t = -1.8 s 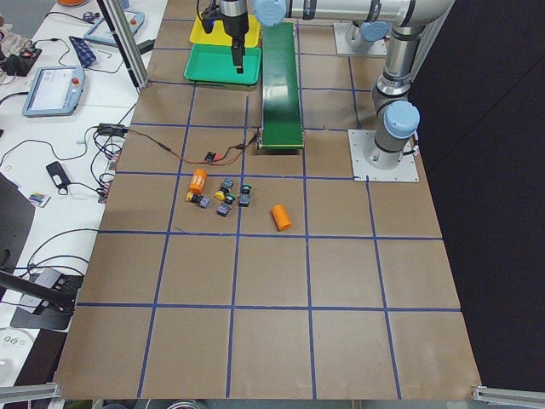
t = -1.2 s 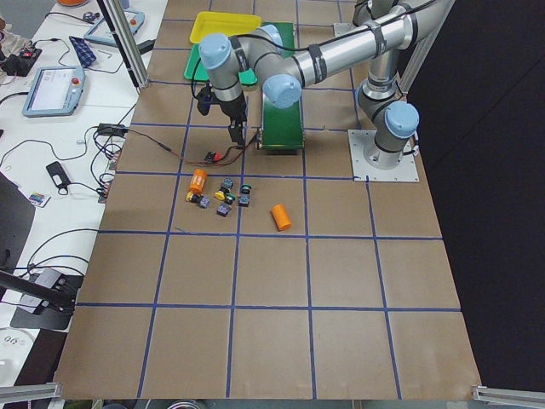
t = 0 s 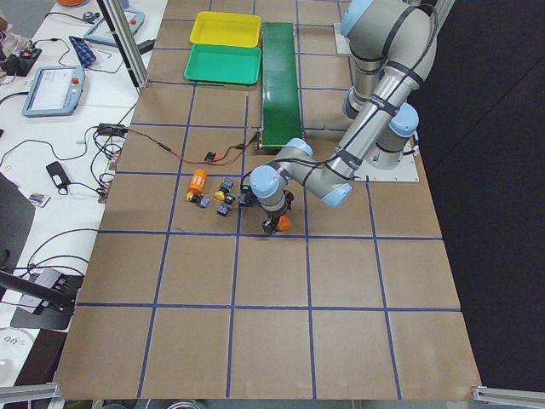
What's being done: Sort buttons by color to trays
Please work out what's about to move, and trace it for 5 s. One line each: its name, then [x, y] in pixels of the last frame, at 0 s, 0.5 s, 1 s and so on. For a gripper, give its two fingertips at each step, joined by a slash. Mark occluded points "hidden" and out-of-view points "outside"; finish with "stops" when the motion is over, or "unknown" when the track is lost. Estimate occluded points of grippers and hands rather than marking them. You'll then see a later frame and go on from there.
plain orange cylinder: [282, 219] [276, 199] [270, 179] [272, 157] [276, 136] [279, 120] [279, 118] [280, 114] [282, 109] hidden hidden
robot's left gripper: [276, 229]/[289, 209] [280, 227]/[288, 217] [266, 195]/[275, 189] [261, 140]/[271, 138] [273, 123]/[278, 122] [272, 124]/[289, 122] [267, 122]/[288, 119] [248, 126]/[271, 120] [207, 140]/[231, 137] [188, 167]/[212, 166] [188, 176]/[211, 175]

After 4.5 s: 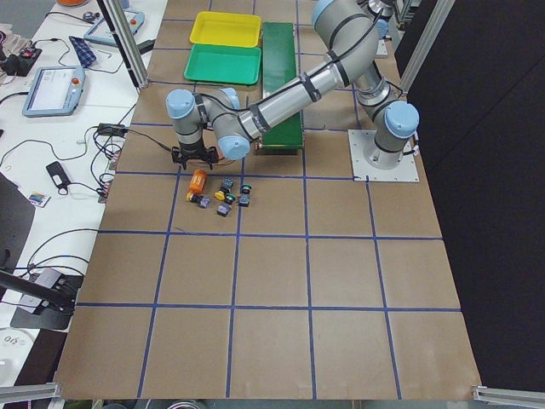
plain orange cylinder: hidden hidden hidden [281, 95] [281, 92] [282, 89] hidden hidden hidden hidden [280, 77]
orange cylinder with white print: [198, 181] [199, 179] [201, 178] [209, 171] [241, 147] [271, 124] [275, 121] [280, 117] [281, 114] [280, 111] [279, 108]
robot's left gripper: [188, 168]/[212, 168] [189, 176]/[211, 176] [194, 179]/[206, 179] [202, 168]/[215, 168] [238, 139]/[250, 137] [266, 124]/[278, 122] [274, 119]/[287, 116] [249, 127]/[268, 117] [218, 166]/[235, 151] [204, 203]/[215, 184] [197, 209]/[203, 189]

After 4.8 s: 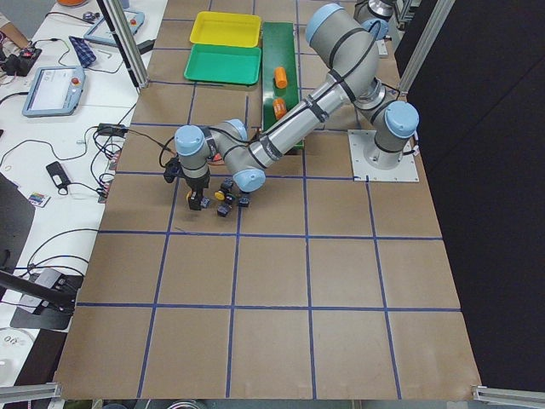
plain orange cylinder: [280, 78] [280, 75] [280, 72] [279, 69] hidden hidden hidden hidden [279, 56] [279, 54] [279, 51]
orange cylinder with white print: [279, 109] [280, 107] [280, 104] [280, 101] [280, 98] [279, 95] [279, 92] [279, 88] [278, 85] [278, 83] [278, 80]
yellow push button: [198, 199] [205, 179] [213, 159] [221, 139] [252, 128] [282, 118] hidden hidden hidden hidden [281, 99]
robot's left gripper: [200, 208]/[207, 188] [199, 210]/[205, 191] [204, 199]/[207, 190] [226, 147]/[227, 138] [274, 125]/[274, 117] [288, 123]/[287, 114] [270, 120]/[271, 102] [234, 151]/[241, 132] [217, 180]/[226, 162] [214, 191]/[227, 174] [217, 194]/[229, 177]

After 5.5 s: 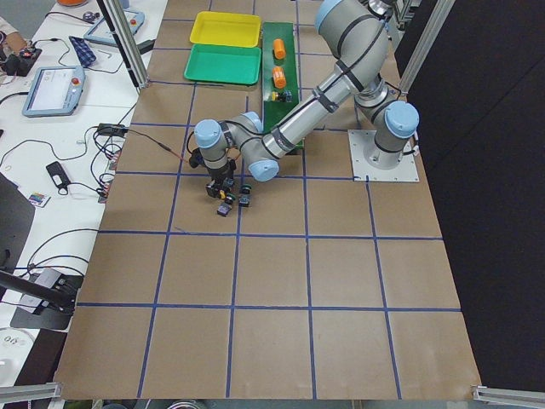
plain orange cylinder: [278, 49] [278, 46] [278, 44] [278, 41] [278, 39] [278, 37] [278, 34] [278, 32] [278, 30] stops
orange cylinder with white print: [278, 77] hidden hidden hidden hidden hidden hidden [278, 57] [278, 56] [278, 53] [278, 51]
yellow push button: [281, 96] hidden hidden hidden hidden hidden hidden [280, 75] [280, 73] [280, 71] [279, 68]
yellow push button: [224, 189] [245, 163] [267, 137] [277, 124] [277, 122] [278, 121] hidden hidden hidden hidden [276, 102]
robot's left gripper: [220, 196]/[232, 180] [229, 177]/[238, 161] [265, 140]/[266, 122] [280, 126]/[278, 111] [278, 127]/[278, 111] [275, 126]/[274, 107] [256, 124]/[257, 105] [232, 166]/[238, 145] [231, 195]/[237, 174] [238, 199]/[243, 178] [240, 201]/[244, 180]
robot's right gripper: [293, 2]/outside [293, 2]/outside outside outside outside [279, 0]/outside [276, 1]/outside [276, 2]/outside [276, 10]/outside [269, 36]/[269, 24] [271, 56]/[273, 45]

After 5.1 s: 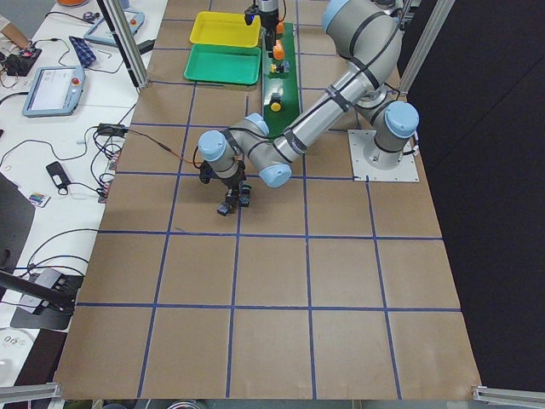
plain orange cylinder: [278, 26] hidden hidden hidden hidden [275, 12] [281, 9] [283, 7] stops
orange cylinder with white print: [278, 50] hidden hidden hidden [278, 39] [277, 36] [277, 33] [277, 31] [277, 29] stops
yellow push button: [279, 67] [279, 65] [279, 62] [279, 60] hidden [240, 11] [230, 13] [229, 24] [229, 30] stops
yellow push button: [276, 102] [276, 99] [275, 96] [275, 94] hidden hidden hidden [275, 79] [275, 78] [275, 75] [274, 72]
green push button: [244, 196] [244, 195] [244, 195] [247, 182] [262, 136] [279, 118] [278, 122] hidden hidden [278, 106] [278, 103]
robot's left gripper: [240, 202]/[245, 180] [243, 205]/[248, 184] [246, 205]/[250, 185] [248, 194]/[250, 176] [267, 138]/[266, 122] [282, 122]/[280, 108] [277, 121]/[275, 104] [249, 146]/[252, 126] [212, 182]/[228, 164] [206, 199]/[225, 185] [214, 209]/[231, 193]
robot's right gripper: [272, 58]/[274, 47] [276, 65]/[278, 52] [278, 68]/[279, 54] [281, 68]/[282, 60] [272, 53]/[273, 48] [241, 18]/[242, 14] [231, 19]/[232, 15] [231, 21]/[235, 11] [238, 10]/outside [253, 8]/outside [257, 16]/[269, 6]

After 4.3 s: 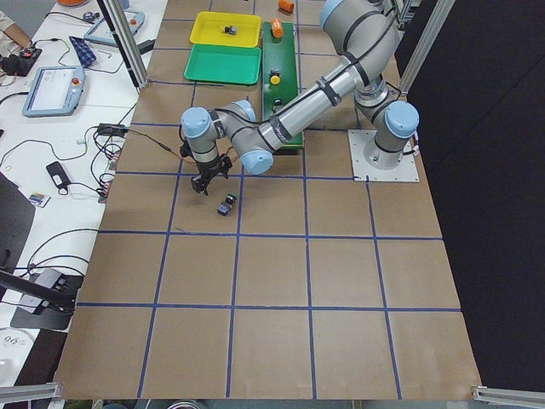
orange cylinder with white print: [277, 27] [276, 25] [276, 23] [279, 17] [282, 10] stops
yellow push button: [275, 76] [275, 73] [274, 70] [274, 68] [274, 65] hidden hidden hidden hidden hidden [234, 23]
green push button: [278, 107] [278, 104] [278, 101] [278, 98] [278, 95] hidden hidden hidden hidden hidden [277, 79]
green push button: [226, 205] [226, 205] [226, 205] [229, 198] [234, 188] [250, 137] [271, 118] [282, 115] [278, 118] [278, 114] [278, 110]
robot's left gripper: [208, 193]/[226, 178] [210, 205]/[227, 190] [218, 213]/[234, 196] [221, 214]/[235, 197] [230, 200]/[240, 184] [250, 140]/[251, 123] [279, 121]/[277, 107] [284, 121]/[282, 108] [274, 117]/[272, 100] [266, 80]/[265, 62] [266, 69]/[264, 51]
robot's right gripper: [247, 2]/outside [257, 14]/[266, 3] [258, 22]/[272, 13] [256, 39]/[272, 33] [261, 49]/[278, 45] [266, 54]/[283, 49] [269, 59]/[285, 54] [272, 59]/[280, 56] [254, 35]/[261, 33] [236, 22]/[243, 19] [226, 23]/[232, 20]

